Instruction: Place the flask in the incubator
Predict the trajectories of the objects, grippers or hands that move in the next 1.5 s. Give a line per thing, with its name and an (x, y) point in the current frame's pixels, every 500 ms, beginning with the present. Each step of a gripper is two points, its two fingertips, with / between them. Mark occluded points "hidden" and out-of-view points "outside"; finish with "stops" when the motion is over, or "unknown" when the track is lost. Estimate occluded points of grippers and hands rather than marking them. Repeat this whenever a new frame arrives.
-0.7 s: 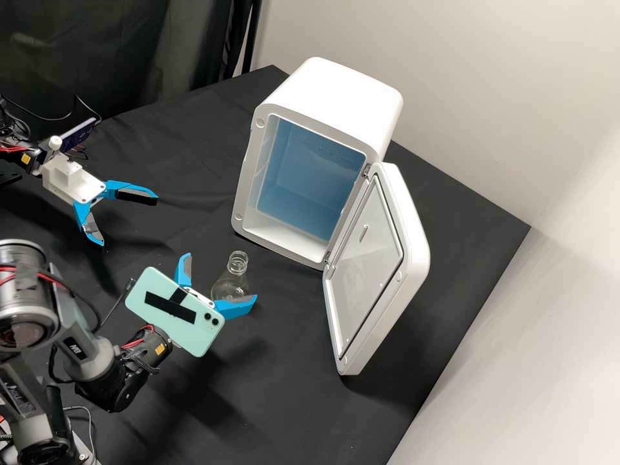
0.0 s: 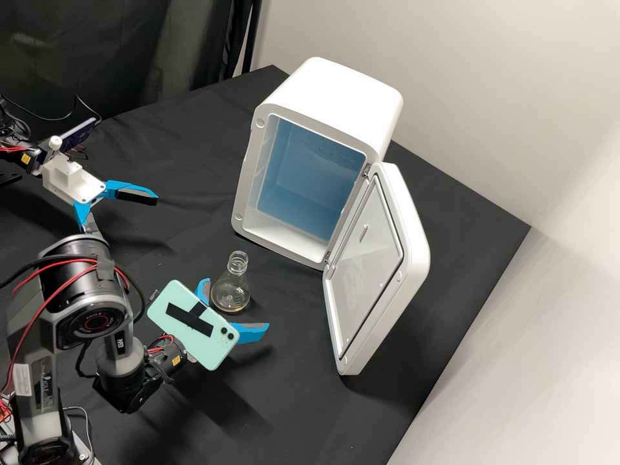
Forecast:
right gripper: (209, 278)/(269, 325) (219, 274)/(278, 318) (213, 274)/(272, 314) (208, 273)/(267, 311)

